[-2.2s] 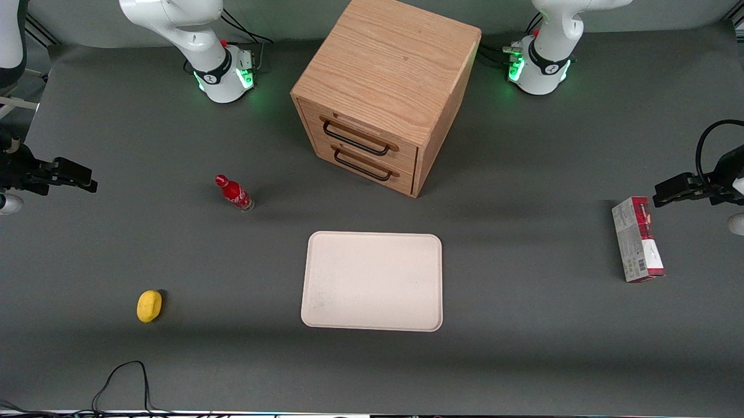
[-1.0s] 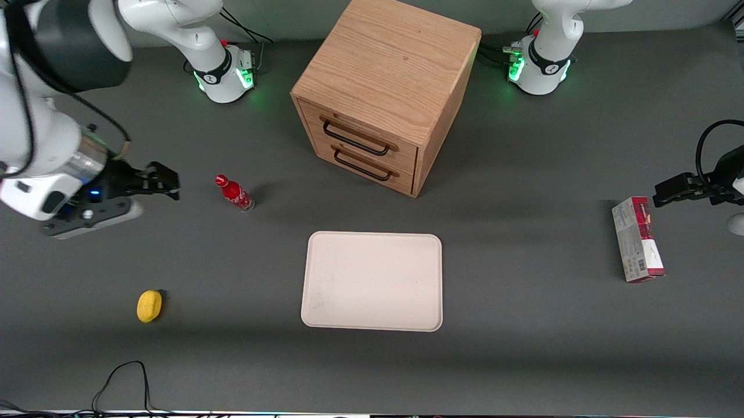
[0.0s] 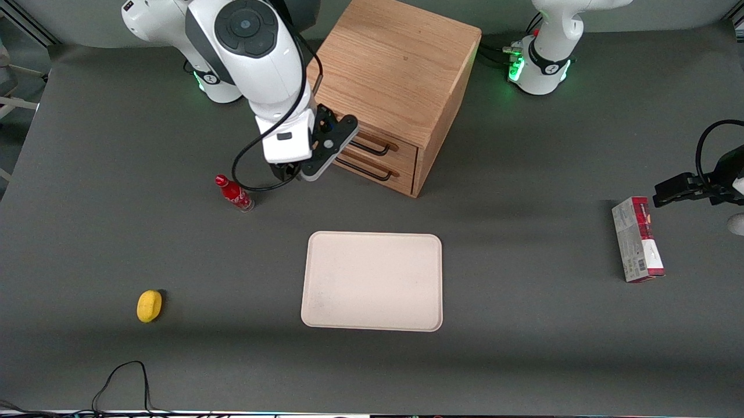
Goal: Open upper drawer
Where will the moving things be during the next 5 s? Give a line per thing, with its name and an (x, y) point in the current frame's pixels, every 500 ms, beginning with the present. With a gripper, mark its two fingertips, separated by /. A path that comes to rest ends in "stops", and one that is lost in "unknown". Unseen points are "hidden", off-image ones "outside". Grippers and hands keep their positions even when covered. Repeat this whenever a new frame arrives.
gripper: (298, 176)/(326, 145) (325, 161)/(348, 126) (336, 158)/(351, 121) (334, 159)/(348, 122) (336, 168)/(350, 132) (337, 174)/(351, 140) (339, 178)/(353, 145) (340, 176)/(354, 143) (342, 174)/(355, 141) (343, 177)/(356, 144) (340, 185)/(354, 152)

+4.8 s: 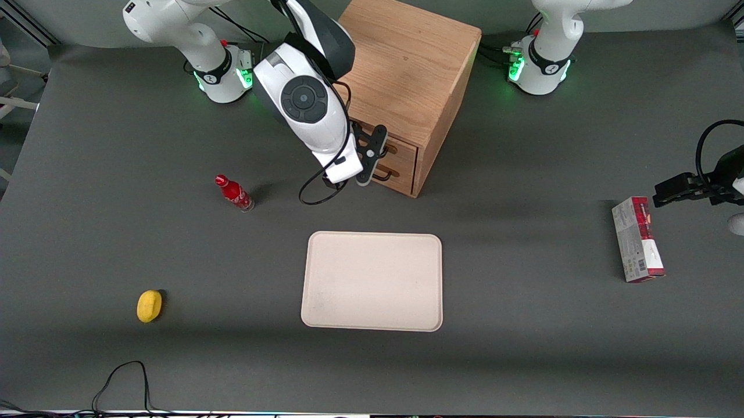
wooden upper drawer with black handle: (380, 96) (372, 113) (366, 123) (361, 133) (355, 146) (347, 161) (340, 173) (336, 180) stops
gripper: (342, 180)/(355, 147) (328, 198)/(345, 166) (320, 206)/(338, 174) (313, 216)/(332, 184) (305, 236)/(326, 204) (293, 251)/(316, 220) (284, 265)/(308, 234) (276, 272)/(302, 242) (273, 270)/(299, 238) (220, 261)/(253, 227) (140, 243)/(186, 219)

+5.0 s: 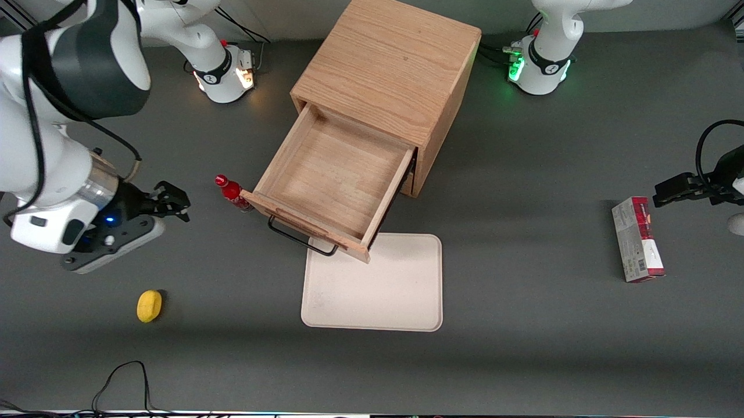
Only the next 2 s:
gripper: (140, 243)/(186, 219) (85, 223)/(132, 213) (46, 203)/(90, 197) (41, 196)/(85, 192) (47, 196)/(91, 192)

